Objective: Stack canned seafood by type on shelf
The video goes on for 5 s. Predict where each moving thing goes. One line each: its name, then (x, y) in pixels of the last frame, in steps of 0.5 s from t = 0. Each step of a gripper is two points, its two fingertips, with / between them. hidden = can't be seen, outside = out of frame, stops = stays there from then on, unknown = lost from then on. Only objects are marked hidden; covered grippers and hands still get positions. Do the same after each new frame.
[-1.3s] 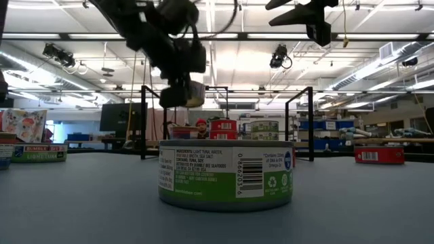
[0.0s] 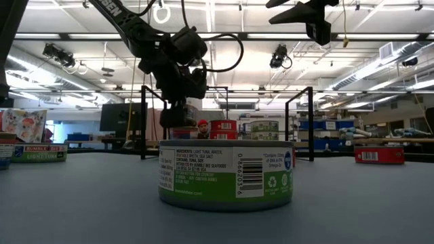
robot's left gripper: (185, 104)/(183, 120) (186, 107)/(184, 122) (187, 103)/(186, 118) (198, 87)/(199, 94) (216, 86)/(216, 86) (194, 66)/(194, 66) (180, 40)/(179, 40) (161, 42)/(161, 42) (155, 47)/(155, 47) (150, 63)/(150, 63) (149, 66)/(149, 65)
robot's right gripper: (266, 8)/(269, 23) (266, 7)/(269, 22) (269, 1)/(272, 17) (266, 18)/(268, 31) (260, 31)/(260, 32) (250, 64)/(250, 65) (254, 80)/(253, 82) (253, 78)/(253, 83) (247, 85)/(246, 89) (243, 119)/(242, 127) (243, 143)/(243, 149)

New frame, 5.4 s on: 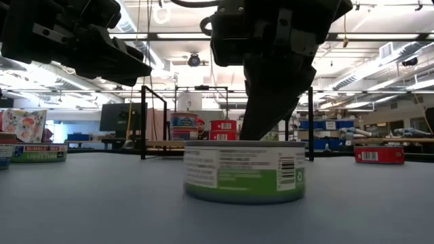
green tuna can: (245, 171) (251, 167) (258, 162) (260, 161) (267, 161) (266, 160) (265, 160) (262, 160) (259, 160) stops
robot's left gripper: (148, 70)/(148, 70) (148, 70)/(148, 70) (147, 71)/(147, 71) (147, 73)/(147, 73) (147, 73)/(147, 73) (147, 73)/(147, 73) (147, 73)/(147, 73) (146, 75)/(146, 75) (147, 75)/(147, 75) (147, 76)/(147, 75) (146, 79)/(145, 79)
robot's right gripper: (245, 145)/(245, 145) (259, 111)/(260, 112) (276, 106)/(270, 110) (297, 153)/(287, 149) (289, 150)/(288, 150) (277, 109)/(276, 109) (299, 150)/(287, 146) (290, 162)/(288, 161) (258, 119)/(258, 119) (294, 136)/(283, 133) (296, 154)/(289, 151)

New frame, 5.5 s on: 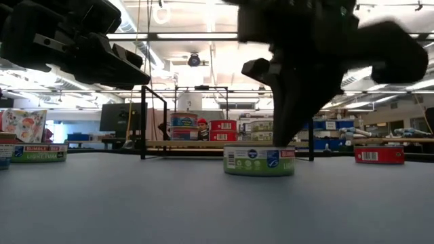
green tuna can: (259, 160) (259, 160) (257, 160) (255, 159) (254, 159) (250, 159) (245, 159) (239, 159) (222, 155) (215, 144) (211, 139)
robot's left gripper: (147, 79)/(146, 79) (147, 80)/(146, 79) (146, 81)/(146, 81) (147, 79)/(147, 79) (148, 77)/(148, 77) (149, 77)/(148, 77) (160, 95)/(160, 95) (185, 131)/(185, 131) (195, 146)/(194, 146) stops
robot's right gripper: (283, 144)/(283, 144) (275, 126)/(271, 125) (291, 153)/(282, 150) (280, 150)/(280, 150) (254, 121)/(254, 121) (271, 132)/(263, 130) (305, 156)/(292, 147) (271, 160)/(271, 160) (245, 154)/(245, 154) (225, 131)/(225, 130) (208, 114)/(208, 114)

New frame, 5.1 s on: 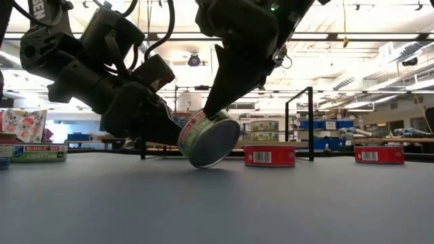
green tuna can: (210, 138) (210, 139) (211, 139) (210, 140) (208, 140) (207, 139) (208, 134) (235, 101) (261, 114) (269, 125) (270, 132)
robot's left gripper: (196, 146)/(196, 146) (196, 147)/(196, 147) (195, 148)/(195, 148) (173, 138)/(173, 138) (169, 142)/(169, 142) (169, 144)/(168, 144) (168, 144)/(168, 144) (169, 140)/(169, 140) stops
robot's right gripper: (207, 115)/(208, 115) (199, 114)/(200, 114) (195, 91)/(198, 93) (227, 97)/(218, 92) (216, 106)/(198, 96) (223, 130)/(201, 122) (217, 124)/(206, 121) (237, 86)/(234, 78) (266, 113)/(264, 104) (269, 122)/(267, 111) (271, 129)/(269, 118)

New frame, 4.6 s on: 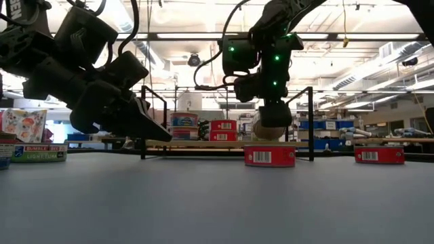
green tuna can: (269, 126) (271, 134) stops
red seafood can: (379, 155) (379, 155) (379, 155) (379, 155) (379, 155) (379, 155) (379, 155) (381, 155) (376, 153) (365, 149) (354, 137)
robot's left gripper: (170, 139)/(170, 139) (169, 139)/(169, 139) (169, 140)/(169, 140) (169, 139)/(169, 139) (170, 133)/(170, 133) (170, 132)/(170, 132) (171, 129)/(171, 129) (171, 130)/(171, 130) (171, 130)/(171, 130) (167, 129)/(167, 129) (167, 129)/(167, 129)
robot's right gripper: (270, 124)/(268, 113) (271, 132)/(269, 119) (266, 127)/(266, 115) (255, 101)/(256, 98) (230, 86)/(230, 86) (310, 121)/(310, 121) (351, 140)/(355, 137) (359, 154)/(364, 148) (367, 152)/(367, 151) (361, 144)/(361, 144) (349, 113)/(349, 113)

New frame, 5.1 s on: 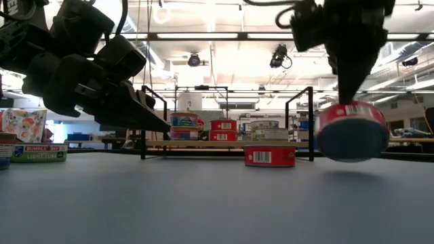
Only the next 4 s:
red seafood can: (352, 131) (329, 119) (326, 123) (328, 130) (325, 134) (314, 135) (312, 136) stops
robot's right gripper: (346, 104)/(346, 104) (324, 80)/(324, 80) (314, 73)/(314, 73) (317, 85)/(317, 85) (314, 93)/(314, 93) (301, 97)/(300, 104) (293, 46)/(290, 72) (308, 94)/(303, 107) (314, 114)/(309, 118)

